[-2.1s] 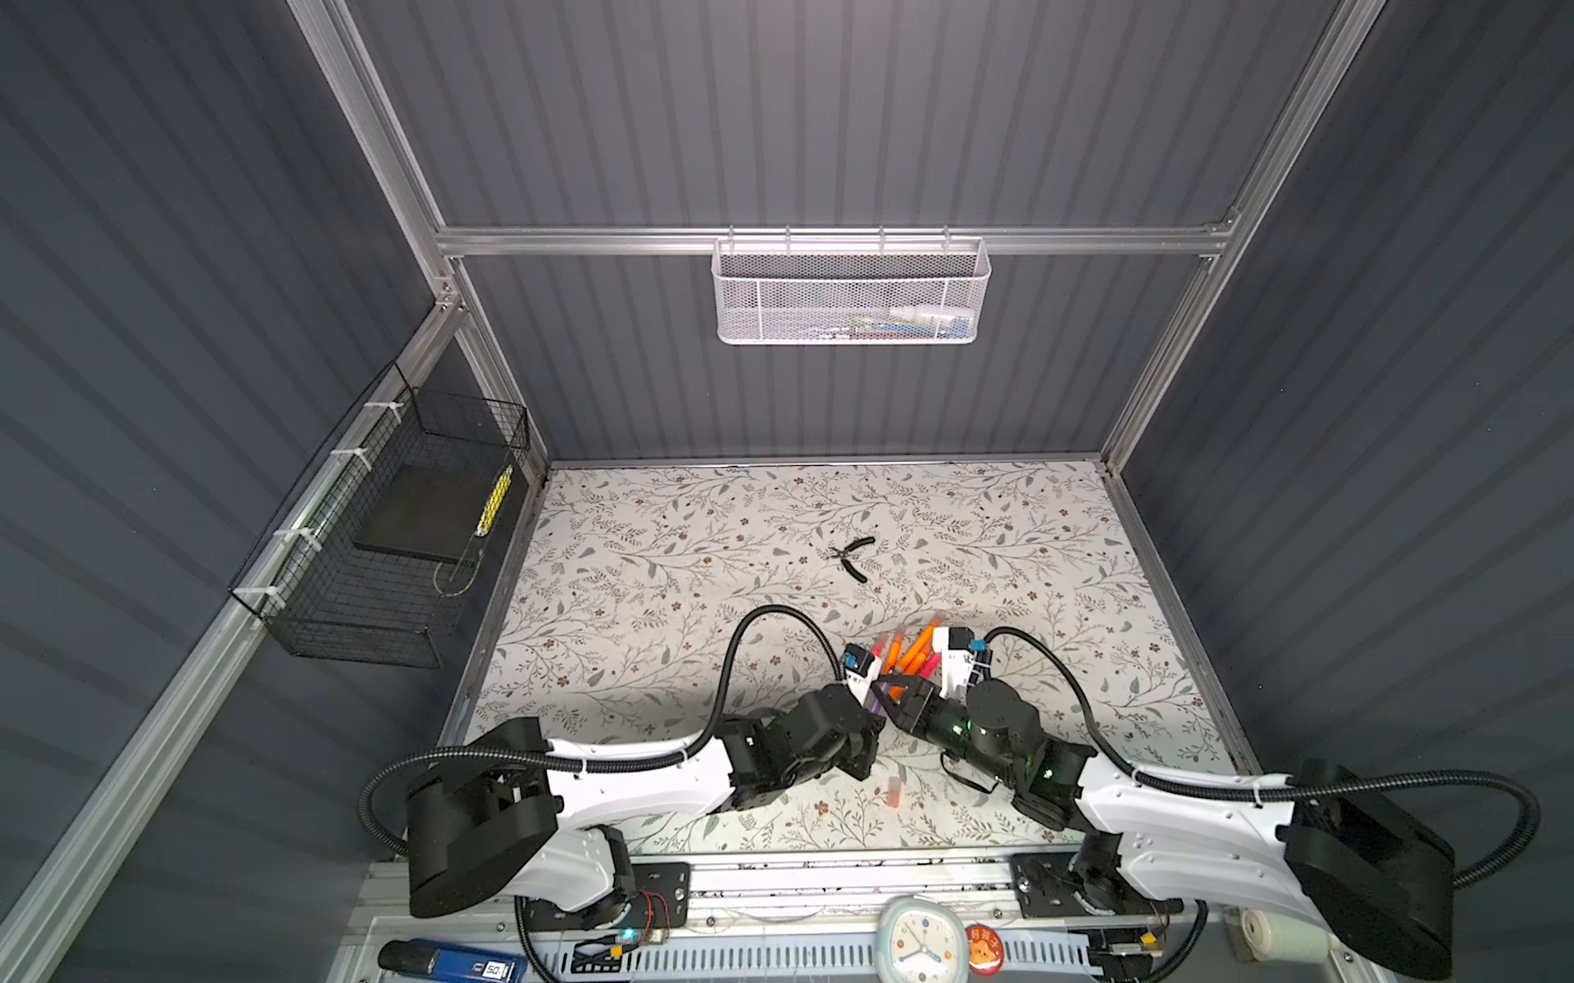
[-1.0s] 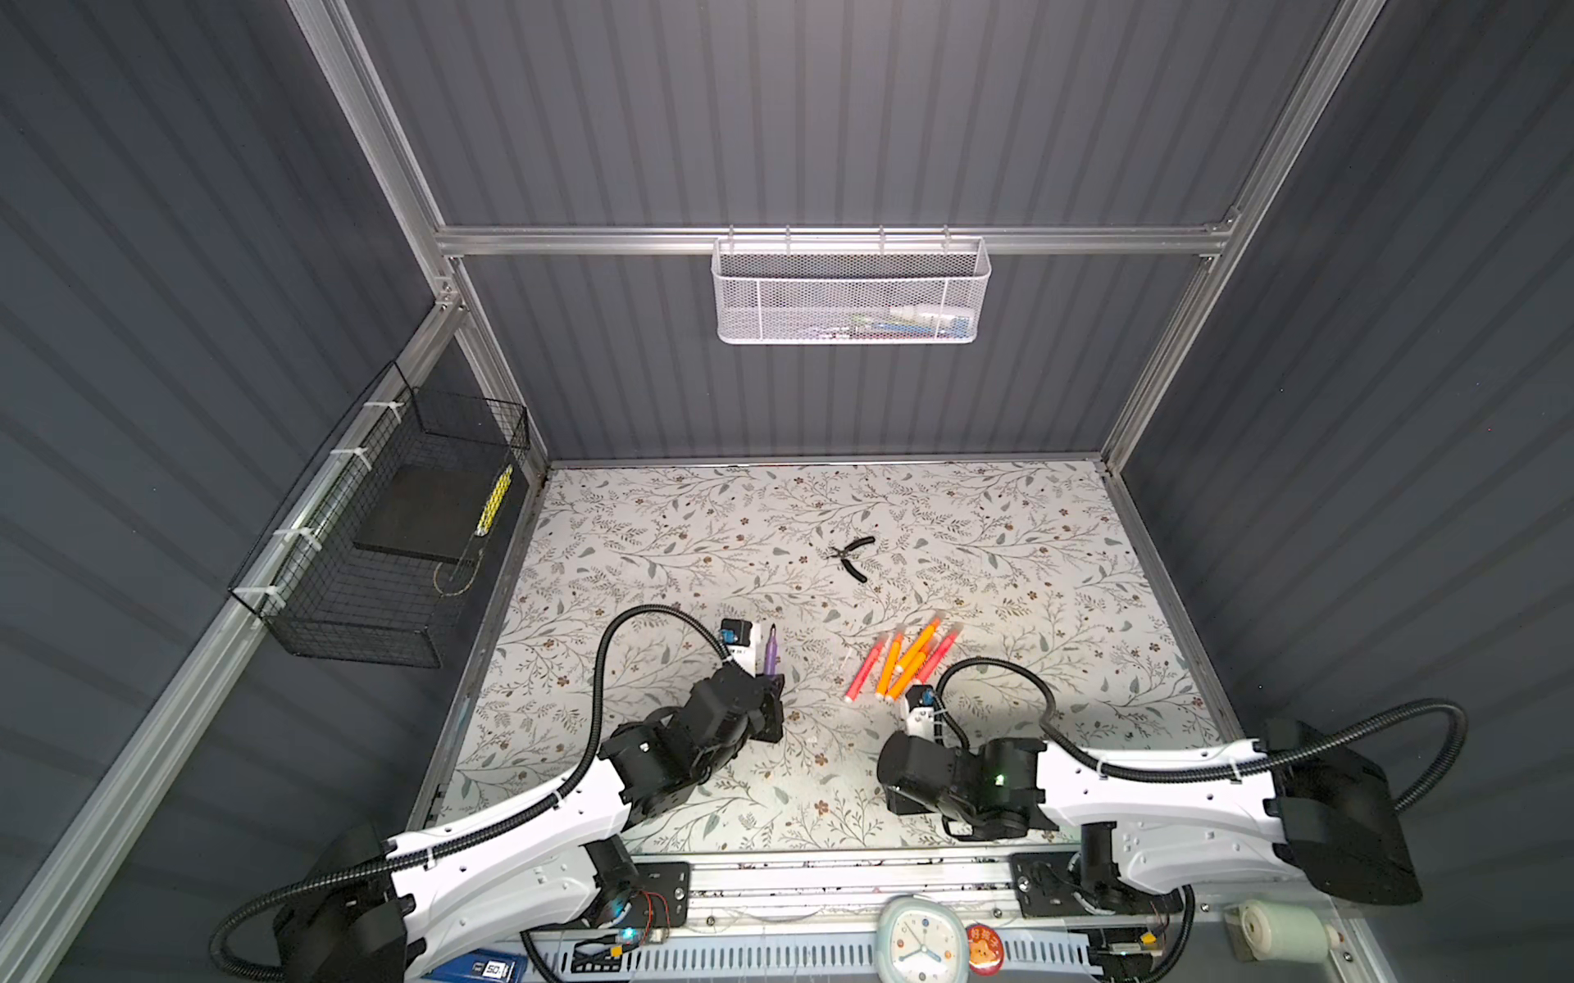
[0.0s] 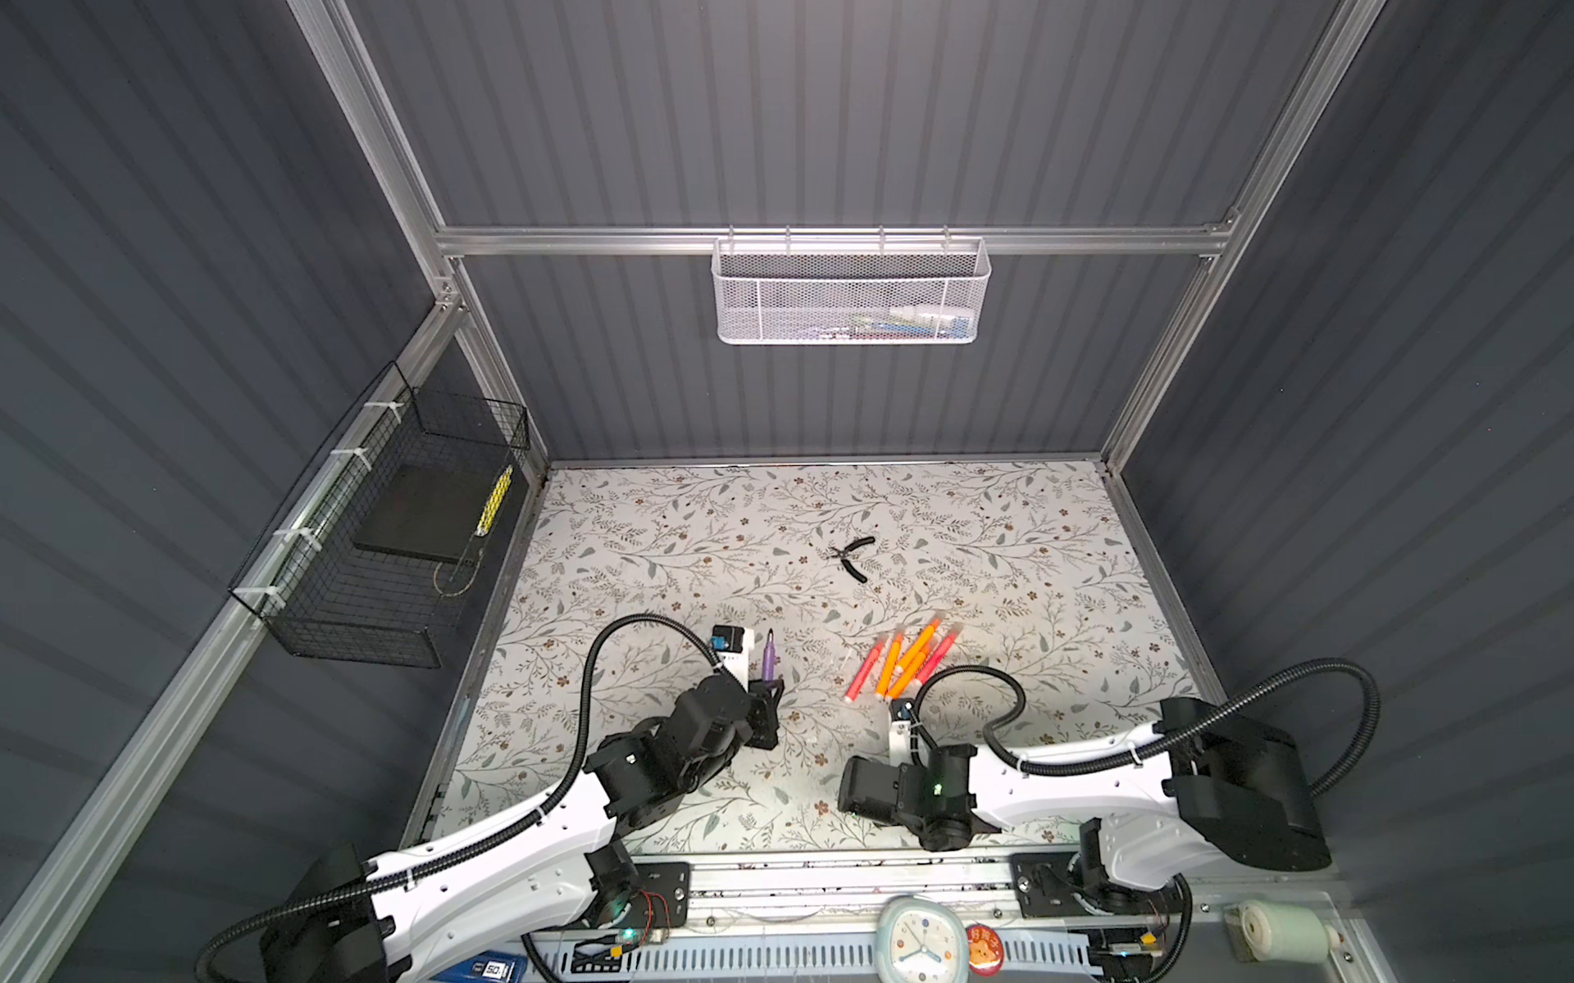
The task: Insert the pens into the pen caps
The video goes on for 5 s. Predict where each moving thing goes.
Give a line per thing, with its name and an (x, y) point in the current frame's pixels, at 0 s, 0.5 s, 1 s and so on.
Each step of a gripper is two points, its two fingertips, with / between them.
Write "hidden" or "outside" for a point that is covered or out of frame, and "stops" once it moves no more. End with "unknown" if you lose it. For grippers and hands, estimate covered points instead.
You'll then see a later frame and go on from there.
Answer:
purple pen: (767, 661) (836, 710) (885, 723) (897, 723) (898, 721) (891, 718) (888, 715) (886, 709) (882, 700) (877, 691) (874, 685)
translucent pinkish pen cap: hidden hidden (957, 666) (937, 658) (924, 652) (912, 660) (906, 663) (899, 668) (901, 675) (904, 683) (907, 690)
robot's left gripper: (773, 684)/(781, 685) (835, 722)/(843, 727) (889, 744)/(896, 751) (896, 743)/(903, 750) (898, 742)/(904, 748) (891, 737)/(898, 743) (888, 734)/(895, 740) (883, 728)/(890, 733) (887, 725)/(894, 730) (887, 725)/(894, 730) (877, 705)/(884, 710)
robot's right gripper: (890, 784)/(901, 784) (909, 728)/(917, 730) (959, 670)/(964, 672) (939, 654)/(943, 656) (922, 648)/(925, 650) (910, 659)/(912, 661) (906, 661)/(909, 663) (897, 668)/(899, 670) (897, 669)/(898, 668) (898, 673)/(900, 670) (910, 691)/(922, 679)

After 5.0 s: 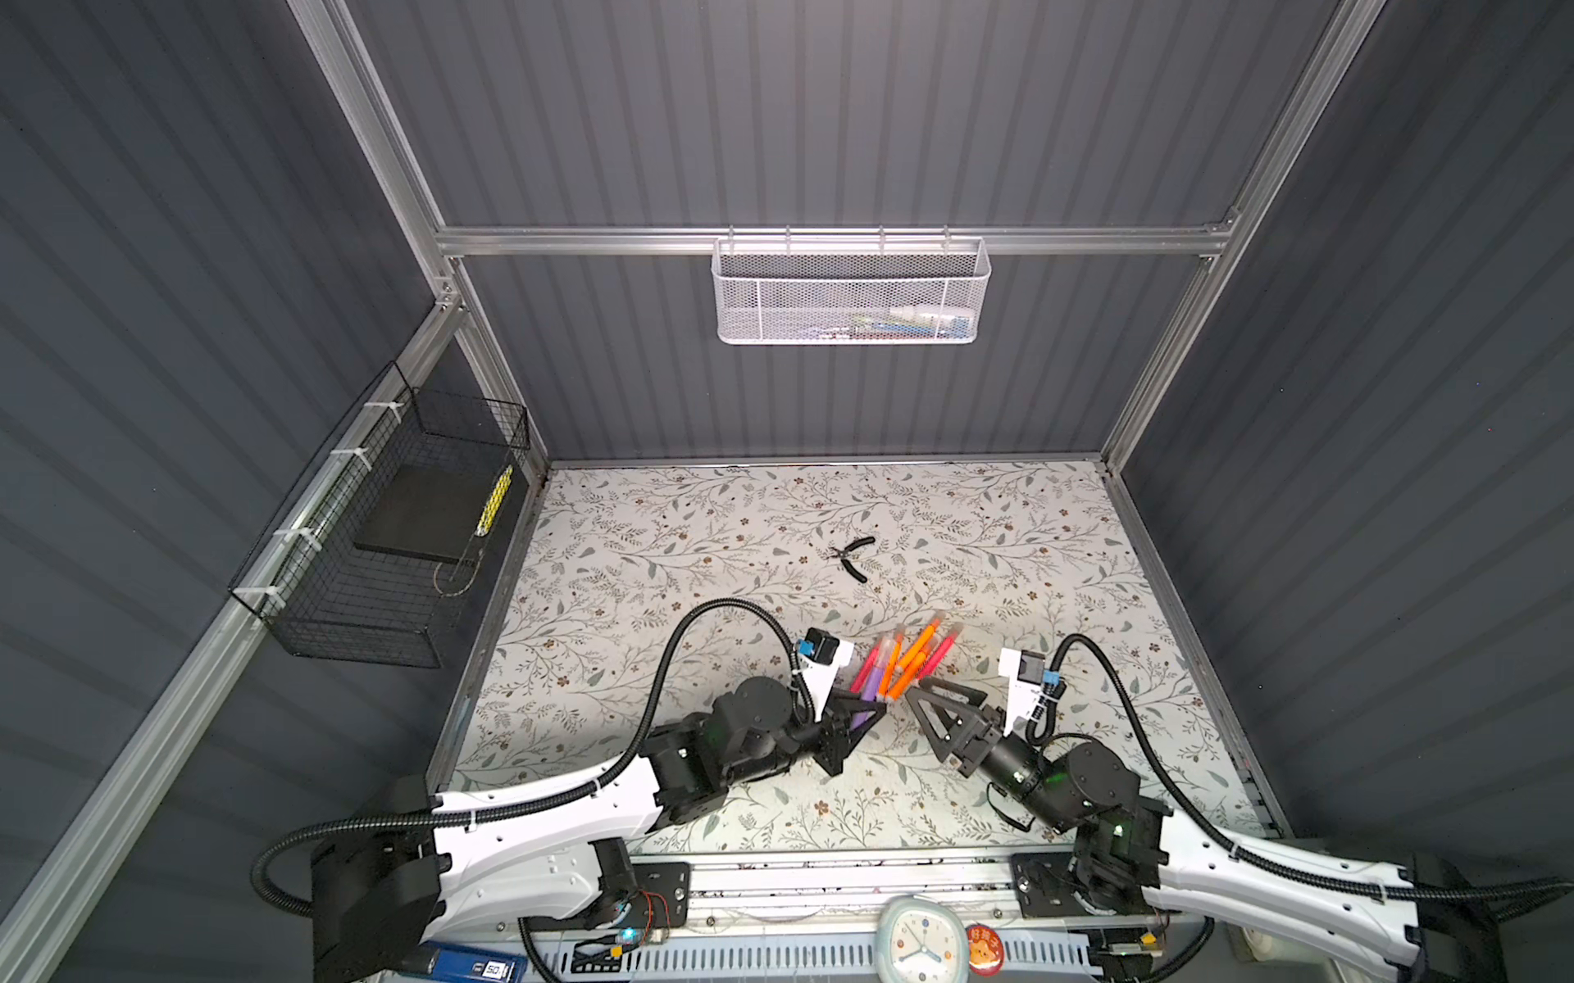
purple pen: (873, 683) (883, 713) (887, 721) (884, 721) (872, 711) (854, 713) hidden hidden hidden hidden hidden
translucent pinkish pen cap: (908, 691) (895, 686) (897, 690) (894, 689) (884, 681) (868, 685) hidden hidden hidden hidden hidden
robot's left gripper: (878, 704)/(884, 709) (887, 728)/(893, 735) (892, 738)/(898, 745) (892, 735)/(898, 742) (877, 722)/(883, 728) (853, 716)/(859, 723) (845, 719)/(851, 727) (828, 667)/(836, 671) (823, 679)/(832, 681) stops
robot's right gripper: (909, 691)/(920, 679) (914, 670)/(933, 661) (891, 668)/(903, 665) (886, 670)/(891, 669) (873, 664)/(877, 663) (858, 670)/(862, 670) (850, 673)/(854, 672) (892, 695)/(918, 698) (928, 696)/(978, 713) (929, 683)/(989, 697) (954, 639)/(1017, 646)

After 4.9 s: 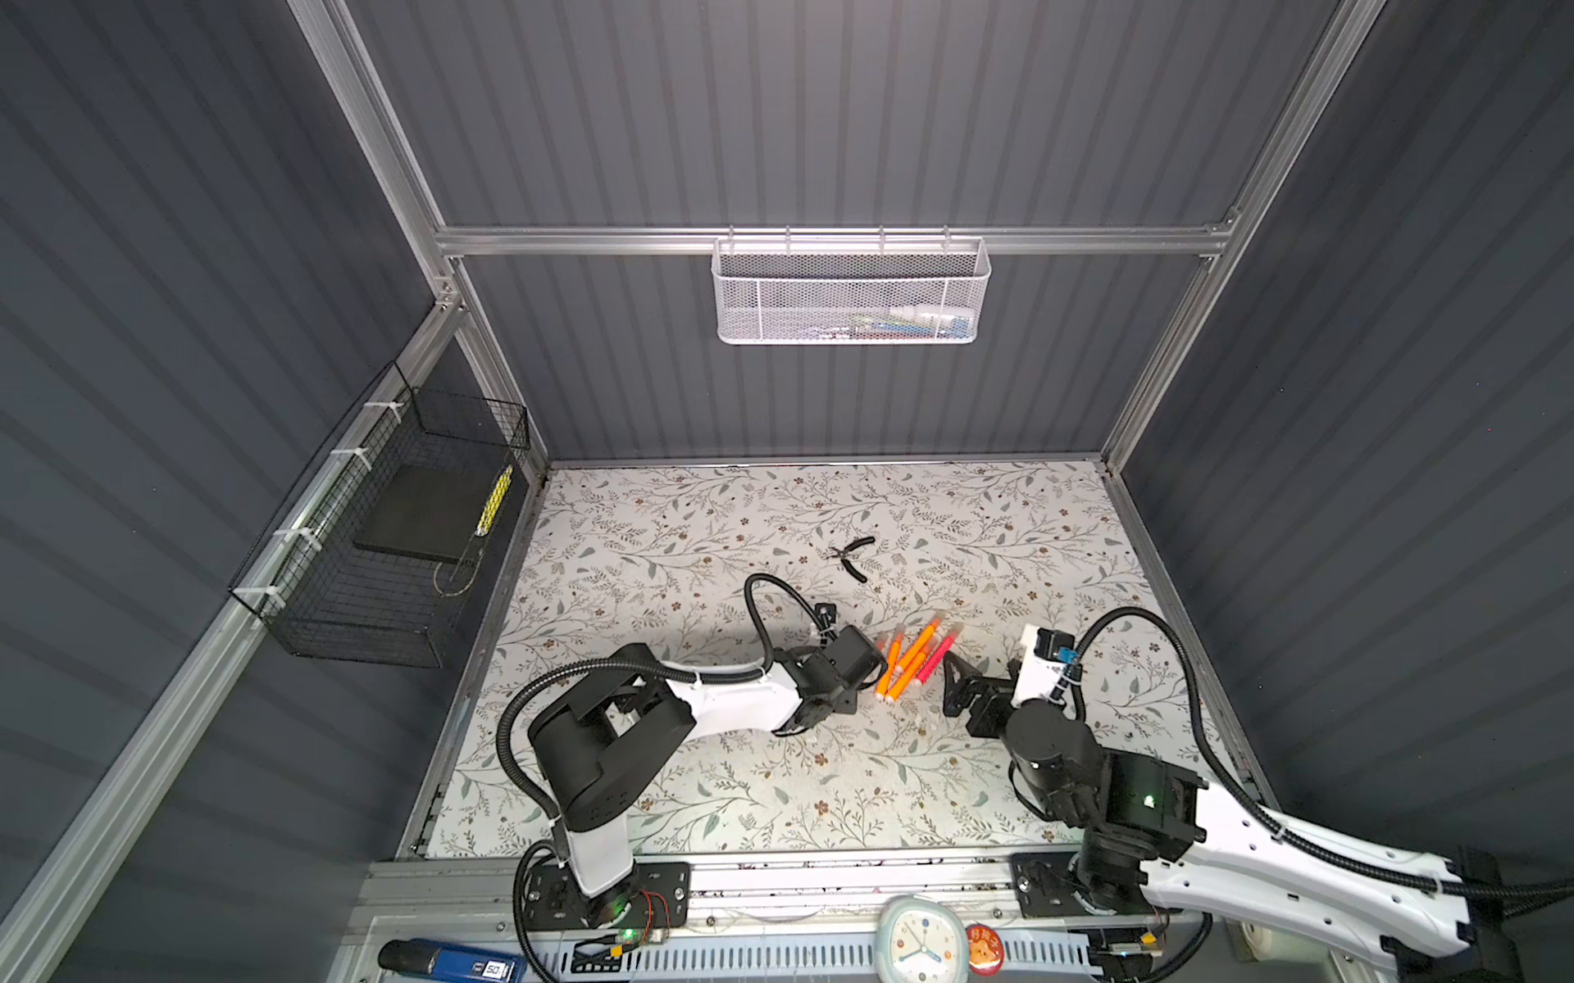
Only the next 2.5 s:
robot's left gripper: (814, 677)/(839, 679) (720, 565)/(783, 557) (585, 641)/(641, 626) (605, 607)/(663, 599) stops
robot's right gripper: (947, 653)/(1009, 660) (991, 549)/(1060, 558) (1032, 591)/(1098, 600) (1024, 582)/(1085, 588) stops

